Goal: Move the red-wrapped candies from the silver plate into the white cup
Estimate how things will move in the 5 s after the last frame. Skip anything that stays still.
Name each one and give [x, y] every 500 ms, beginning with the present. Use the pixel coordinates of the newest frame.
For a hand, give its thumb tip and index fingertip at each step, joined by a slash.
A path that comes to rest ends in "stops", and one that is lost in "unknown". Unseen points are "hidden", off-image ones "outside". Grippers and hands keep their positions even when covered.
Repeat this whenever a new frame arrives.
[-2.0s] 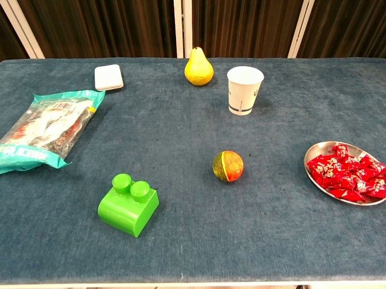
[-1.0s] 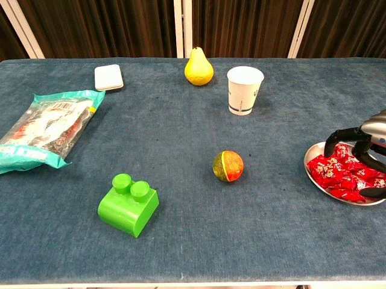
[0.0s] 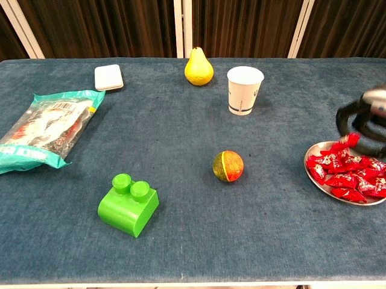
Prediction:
red-wrapped candy: [346, 142] [291, 60] [250, 68] hidden hidden hidden hidden hidden hidden hidden hidden
red-wrapped candy: [316, 171] [316, 171] [316, 171] [316, 171] [316, 171] [316, 171] [322, 151] [294, 68] [246, 59] hidden hidden
right robot hand: [353, 147]/[344, 135] [297, 63]/[291, 51] [257, 66]/[253, 55] [295, 84]/[281, 63] [331, 158]/[314, 134] [323, 181]/[309, 158] [323, 160]/[316, 143] [293, 75]/[290, 58] [249, 64]/[246, 49] [279, 68]/[267, 46] [340, 151]/[321, 124]

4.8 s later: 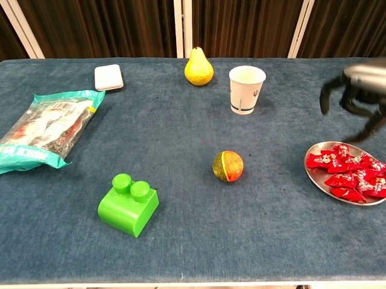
red-wrapped candy: [318, 161] [318, 161] [324, 158] [313, 107] [276, 76] [251, 64] hidden hidden hidden hidden hidden
red-wrapped candy: [333, 161] [333, 161] [332, 158] [331, 157] [330, 157] [330, 157] [330, 157] [330, 157] [330, 157] [330, 157] [324, 157]
right robot hand: [344, 140]/[324, 113] [334, 167]/[315, 142] [324, 165]/[317, 151] [309, 114]/[305, 102] [272, 82]/[269, 71] [248, 69]/[244, 57] [251, 79]/[240, 52] [285, 79]/[274, 52] [361, 164]/[345, 138] [367, 173]/[353, 151] [355, 167]/[346, 152]

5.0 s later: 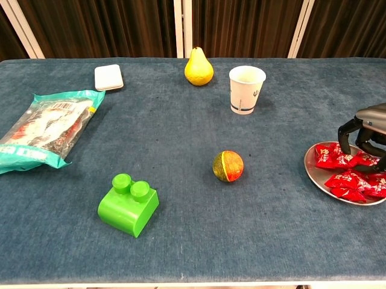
red-wrapped candy: [347, 161] [341, 144] [319, 87] [281, 59] [249, 61] hidden hidden hidden hidden hidden hidden
red-wrapped candy: [337, 152] [338, 152] [338, 152] [338, 152] [338, 152] [338, 152] [338, 152] [339, 152] [341, 149] [341, 134] [279, 55]
right robot hand: [355, 167]/[346, 152] [347, 149]/[341, 137] [323, 91]/[320, 79] [285, 64]/[283, 52] [253, 66]/[251, 55] [271, 85]/[267, 68] [338, 133]/[327, 112] [353, 161]/[340, 139] [340, 163]/[333, 146] [334, 137]/[336, 131] [273, 56]/[275, 49]

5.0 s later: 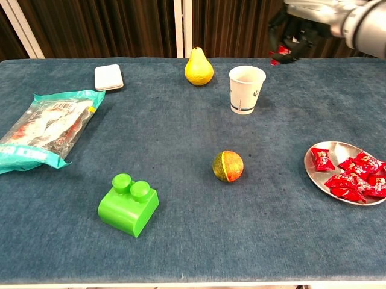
red-wrapped candy: [279, 55] [247, 63] [240, 79] stops
red-wrapped candy: [323, 159] [323, 159] [323, 159] [323, 159] [323, 160] [324, 160] [325, 147] [280, 52] [239, 63] [250, 74] [255, 79]
right robot hand: [273, 56]/[275, 49] [241, 63]/[244, 58] [244, 64]/[238, 53] [335, 134]/[315, 110] [335, 157]/[315, 136] [333, 172]/[315, 152] [324, 154]/[318, 144] [279, 59]/[275, 46] [240, 68]/[235, 57] [274, 70]/[264, 53] [338, 135]/[321, 112]

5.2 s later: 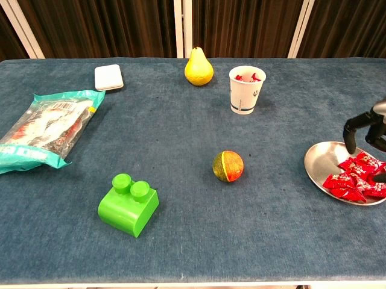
red-wrapped candy: [359, 182] [359, 182] [358, 179] [343, 147] [295, 60] [248, 64] [242, 76] stops
red-wrapped candy: [338, 181] [338, 181] [337, 180] [332, 176] [330, 175] [330, 175] [330, 175] [330, 175] [330, 175] [329, 174] [323, 164]
right robot hand: [373, 178]/[351, 152] [371, 190]/[350, 167] [360, 190]/[344, 168] [343, 156]/[333, 141] [296, 67]/[292, 54] [250, 68]/[248, 54] [257, 69]/[250, 56] [318, 120]/[304, 100] [342, 177]/[326, 157] [337, 183]/[326, 165] [326, 169]/[319, 156]

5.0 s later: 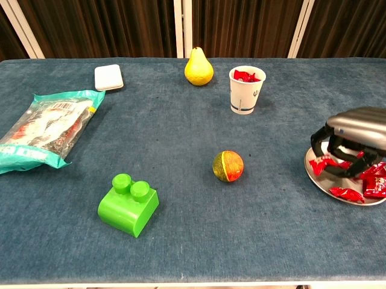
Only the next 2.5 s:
red-wrapped candy: [323, 164] [296, 58] [251, 61] [254, 70] [257, 76] [257, 76]
right robot hand: [326, 169]/[319, 156] [297, 63]/[296, 50] [255, 67]/[249, 52] [260, 71]/[251, 58] [277, 73]/[263, 40] outside

